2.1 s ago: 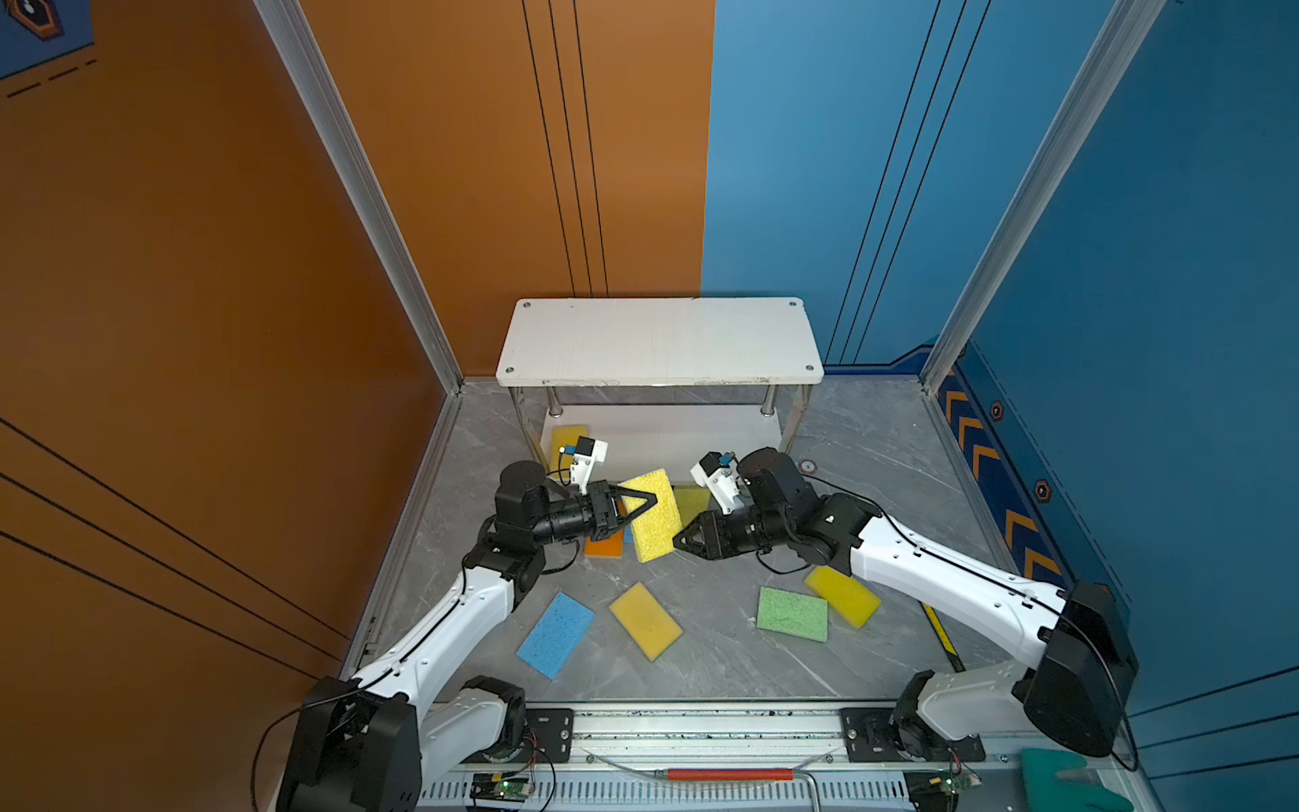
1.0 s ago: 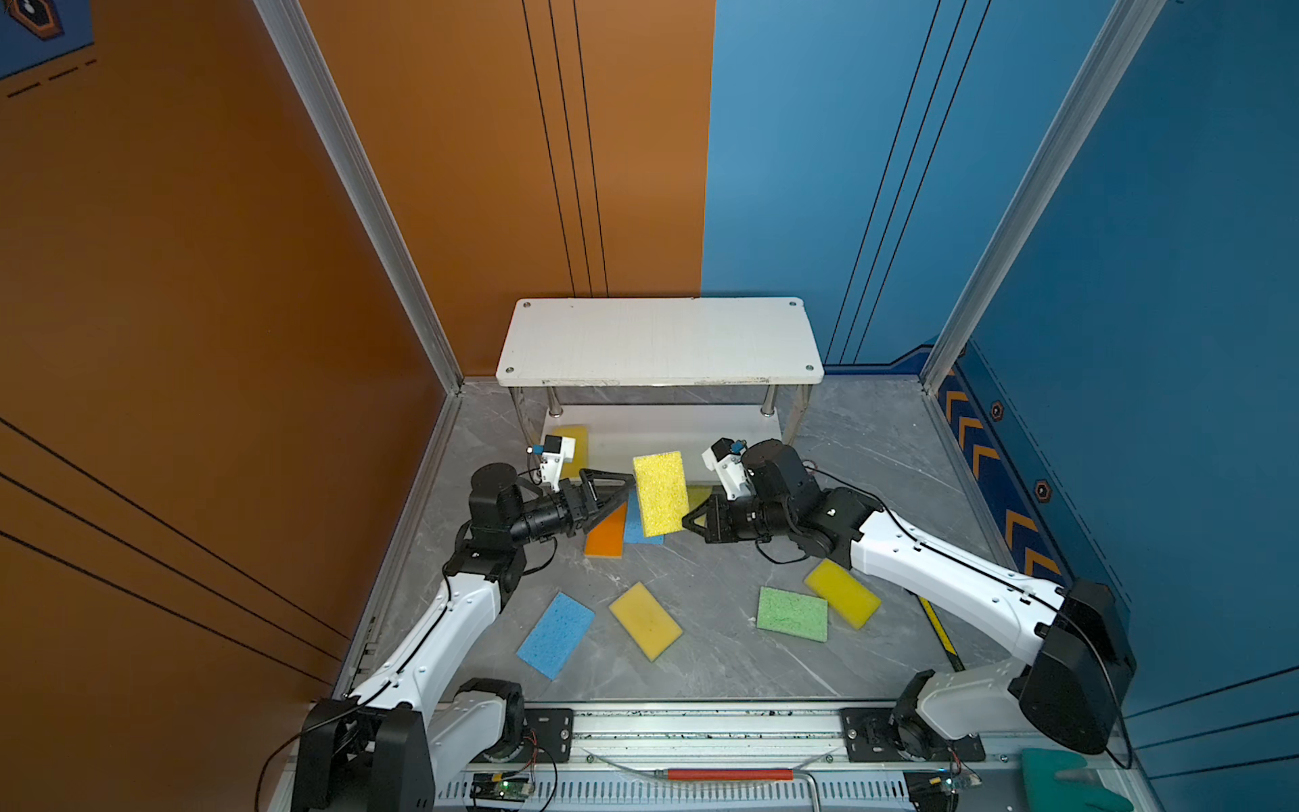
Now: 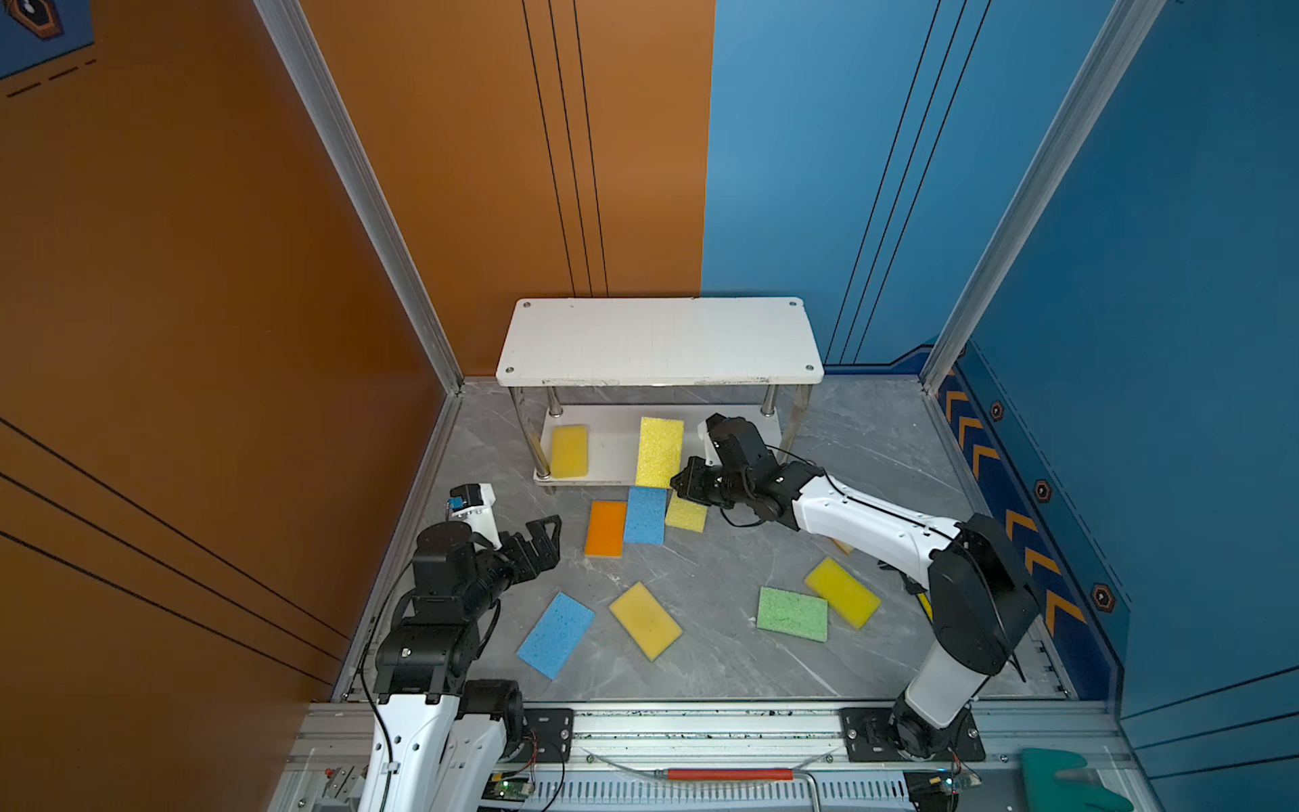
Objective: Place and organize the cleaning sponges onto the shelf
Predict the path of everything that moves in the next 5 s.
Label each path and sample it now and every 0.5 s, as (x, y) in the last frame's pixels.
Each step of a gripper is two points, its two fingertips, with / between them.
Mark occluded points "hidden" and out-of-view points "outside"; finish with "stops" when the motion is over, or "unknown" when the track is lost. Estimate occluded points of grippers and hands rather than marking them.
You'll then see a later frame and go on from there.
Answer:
yellow porous sponge: (660, 453) (635, 445) (616, 443) (609, 445) stops
robot's left gripper: (510, 535)/(559, 520) (479, 548)/(532, 526) stops
robot's right gripper: (672, 482)/(673, 483) (648, 469)/(649, 470) (627, 472)/(628, 472) (620, 471)/(621, 471) (622, 467)/(623, 468) (620, 470)/(628, 473) (617, 464)/(633, 469) (620, 447)/(637, 454) (613, 445)/(630, 452) (611, 442)/(627, 449) (650, 461)/(670, 466)

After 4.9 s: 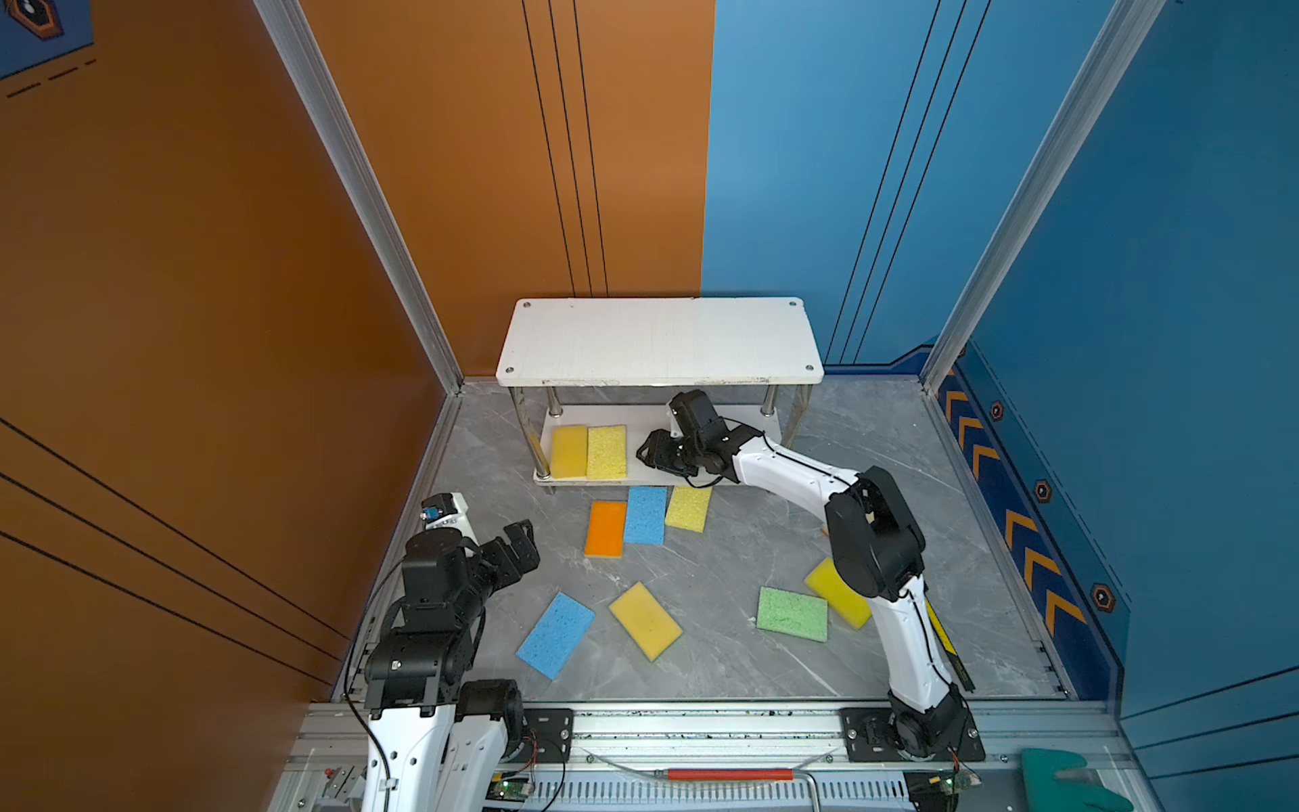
yellow porous sponge: (688, 507) (688, 507) (688, 507) (688, 507) (686, 507) (694, 518) (684, 532) (641, 520) stops
robot's left gripper: (477, 548)/(529, 524) (524, 540)/(567, 520) (577, 546)/(619, 534) (562, 546)/(601, 529) (561, 547)/(600, 529) (566, 549)/(603, 532) (606, 541)/(625, 516) (625, 520)/(637, 502) (633, 512)/(634, 511) stops
robot's right gripper: (638, 453)/(656, 459) (697, 516)/(720, 520) (696, 536)/(717, 540) (690, 526)/(708, 531) (693, 519)/(704, 522) (707, 536)/(708, 536) (703, 552)/(703, 552) (662, 540)/(663, 539) (660, 543)/(662, 543) (655, 538)/(669, 536) (658, 532)/(661, 532)

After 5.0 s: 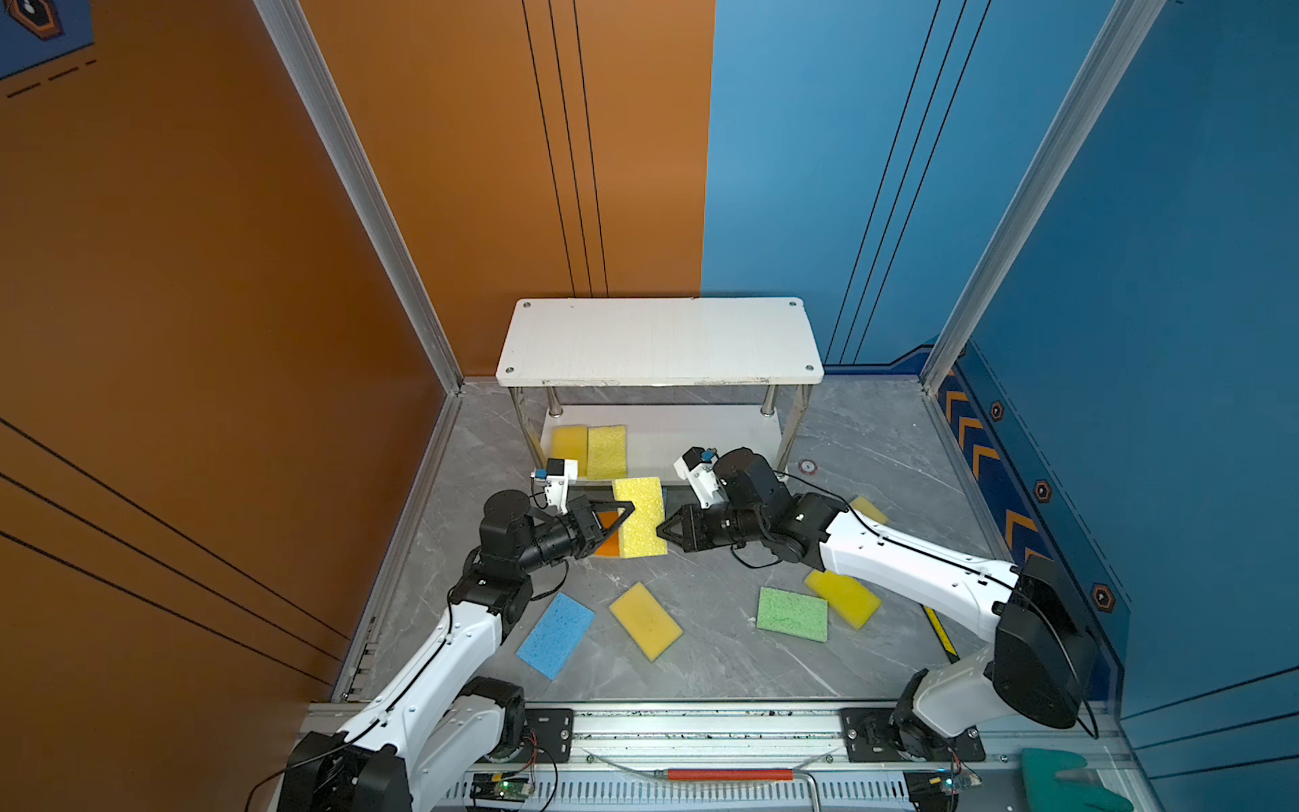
yellow porous sponge: (641, 518) (645, 513) (665, 483) (659, 454) (653, 438) (651, 441) (653, 444) (652, 448) stops
robot's left gripper: (633, 508)/(633, 507) (624, 507)/(628, 501) (586, 510)/(605, 490) (541, 537)/(579, 522) stops
robot's right gripper: (658, 532)/(661, 532) (659, 529)/(660, 529) (684, 499)/(684, 499) (674, 461)/(675, 461) (668, 455)/(669, 455) (664, 453)/(665, 453) (666, 457)/(667, 457) (666, 462)/(667, 462) (657, 464)/(670, 464) (654, 455)/(671, 456) (649, 443)/(666, 446)

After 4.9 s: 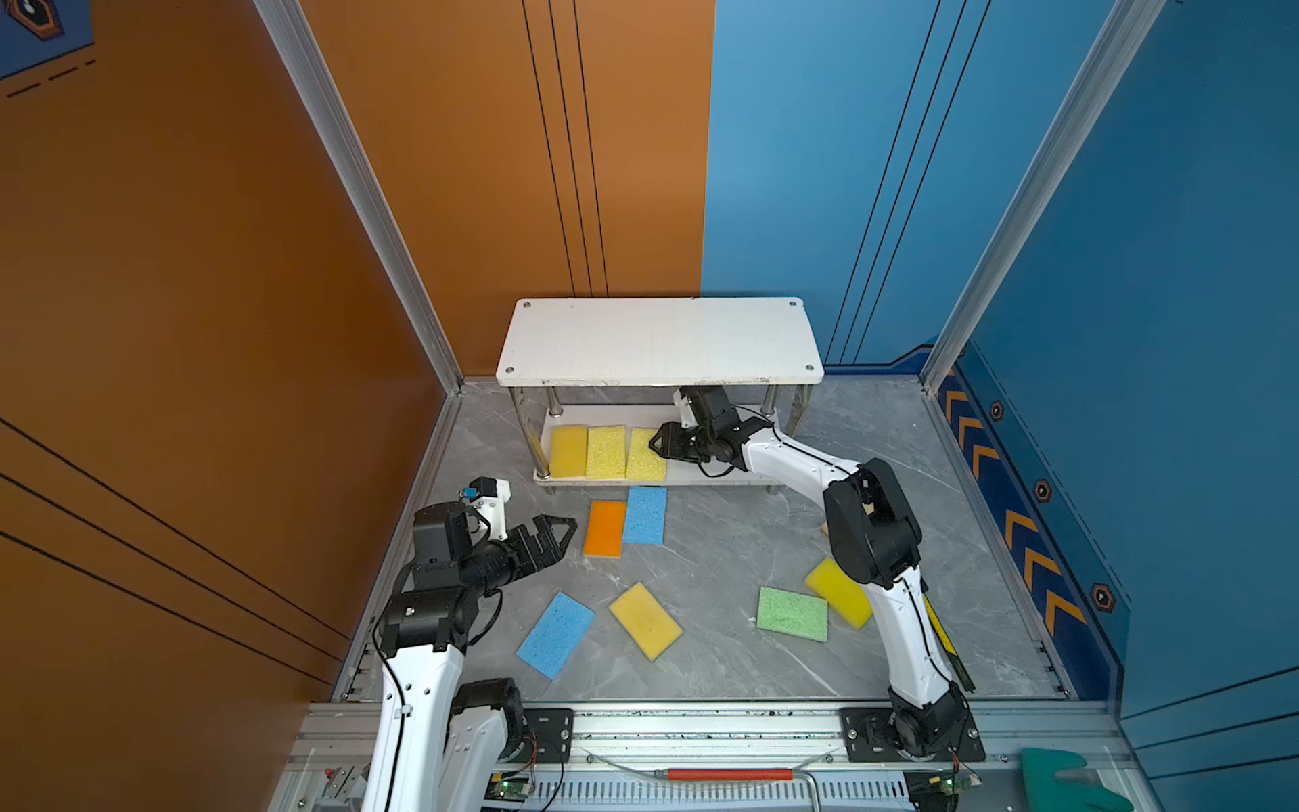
smooth golden-yellow sponge: (645, 619) (645, 619) (645, 619) (645, 619) (645, 619) (645, 619) (645, 619) (645, 619) (652, 606) (663, 565) (658, 536)
robot's left gripper: (536, 541)/(574, 524) (535, 541)/(574, 524) (535, 541)/(574, 524) (536, 540)/(574, 523) (539, 540)/(576, 523) (571, 557)/(601, 537) (580, 571)/(611, 548) (579, 567)/(609, 545) (575, 565)/(605, 542) (596, 552)/(619, 530) (631, 538)/(647, 526)
robot's right gripper: (650, 444)/(668, 447) (648, 441)/(665, 445) (664, 445)/(684, 450) (672, 473)/(691, 478) (677, 509)/(699, 508) (675, 558)/(704, 552) (668, 602)/(697, 590) (650, 620)/(671, 606) (658, 617)/(661, 615) (685, 561)/(686, 561) (668, 536)/(669, 536)

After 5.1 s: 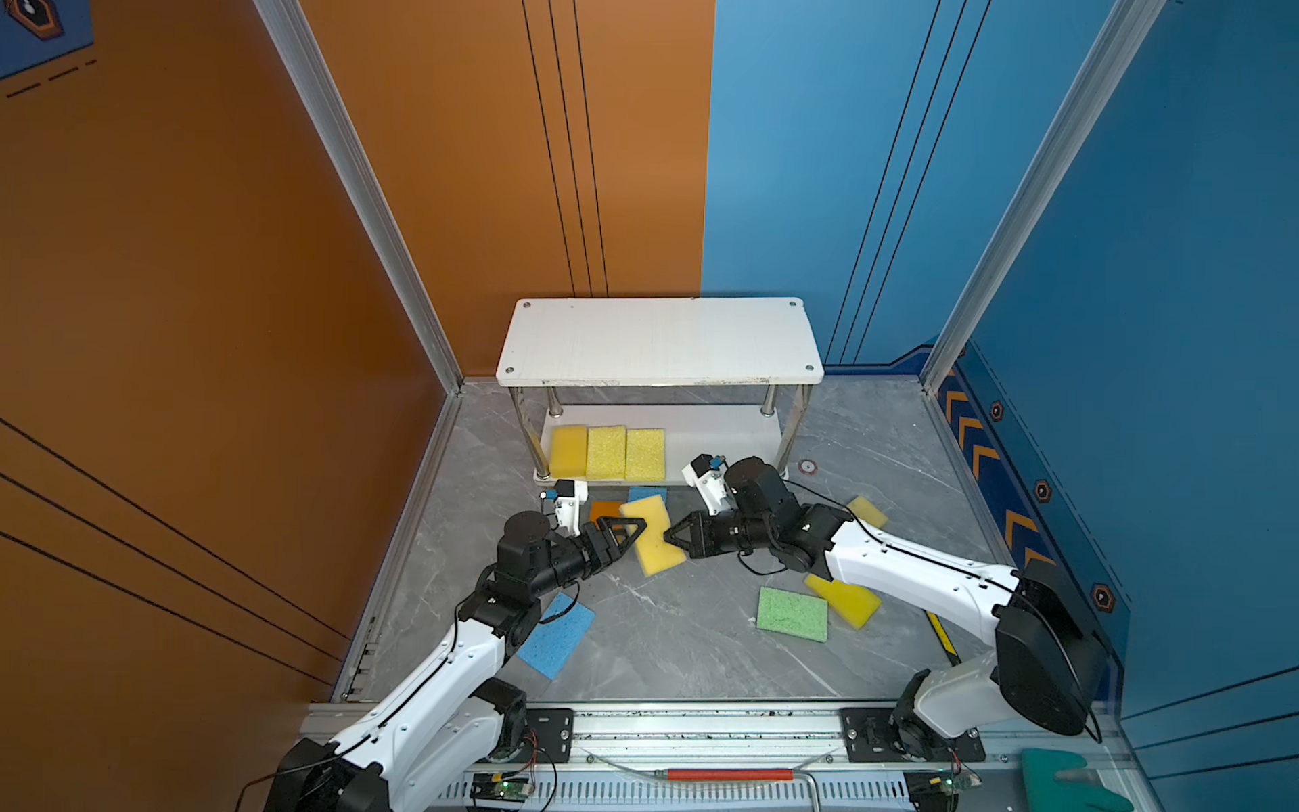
smooth golden-yellow sponge: (654, 534) (652, 534) (647, 530) (648, 525) (687, 481) (697, 444) (688, 445) stops
robot's left gripper: (634, 533)/(645, 524) (637, 525)/(638, 524) (633, 521)/(634, 520) (632, 521)/(634, 519) (583, 512)/(606, 494) (521, 526)/(568, 512) (502, 544)/(555, 532) stops
robot's right gripper: (666, 537)/(667, 536) (657, 539)/(670, 538) (665, 552)/(677, 551) (670, 552)/(671, 552) (699, 511)/(699, 511) (712, 466)/(713, 466) (702, 467)/(703, 467) (702, 468)/(703, 468) (697, 467)/(698, 467) (690, 466)/(703, 470) (689, 458)/(709, 464)

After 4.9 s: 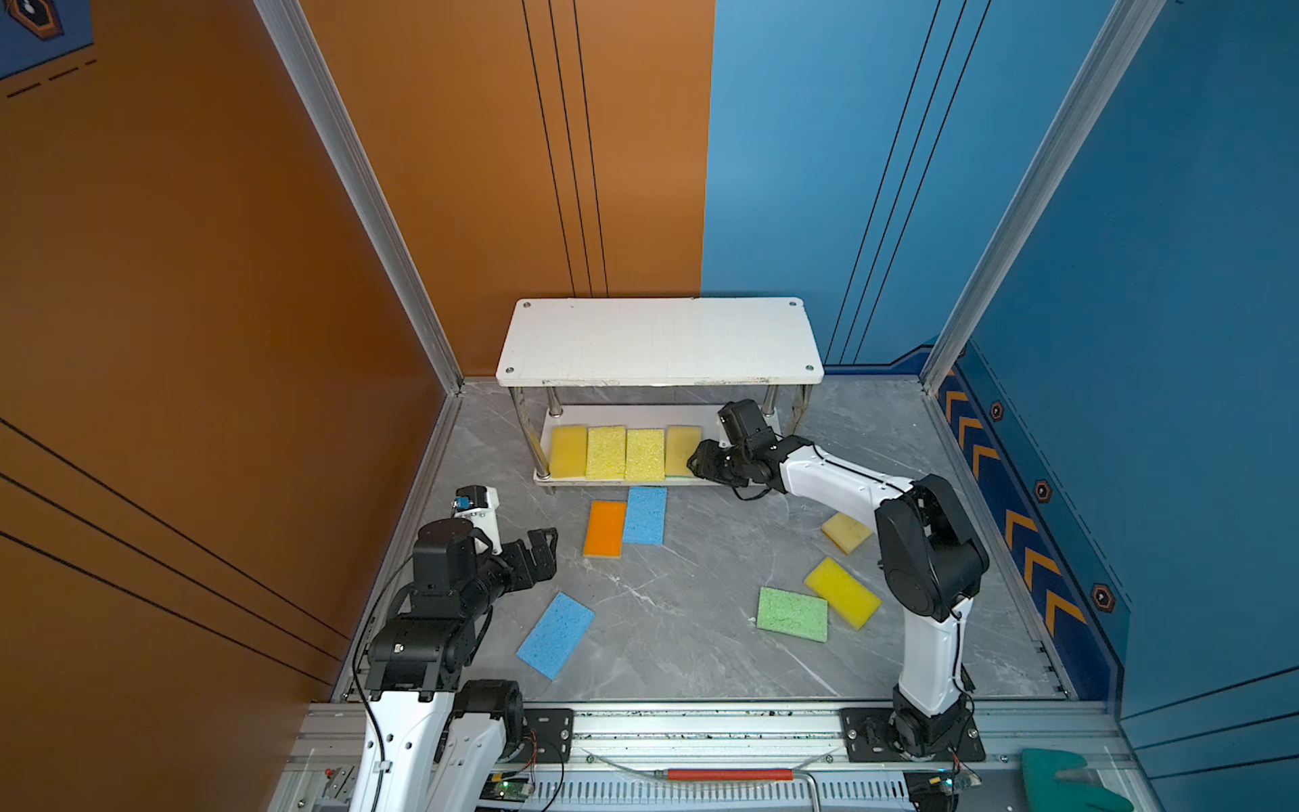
robot's left gripper: (502, 544)/(556, 533) (502, 544)/(556, 533) (503, 544)/(556, 533) (503, 544)/(556, 533) (504, 543)/(557, 532) (539, 547)/(586, 536) (638, 597)/(678, 590) (712, 600)/(753, 596) (748, 624)/(788, 621) (756, 642)/(795, 637) (765, 624)/(800, 613)
robot's right gripper: (689, 463)/(708, 469) (684, 451)/(703, 458) (679, 447)/(700, 454) (692, 444)/(713, 451) (705, 458)/(730, 463) (743, 545)/(778, 549) (771, 577)/(807, 586) (784, 580)/(820, 593) (785, 584)/(820, 597) (785, 587)/(821, 600) (785, 594)/(820, 608)

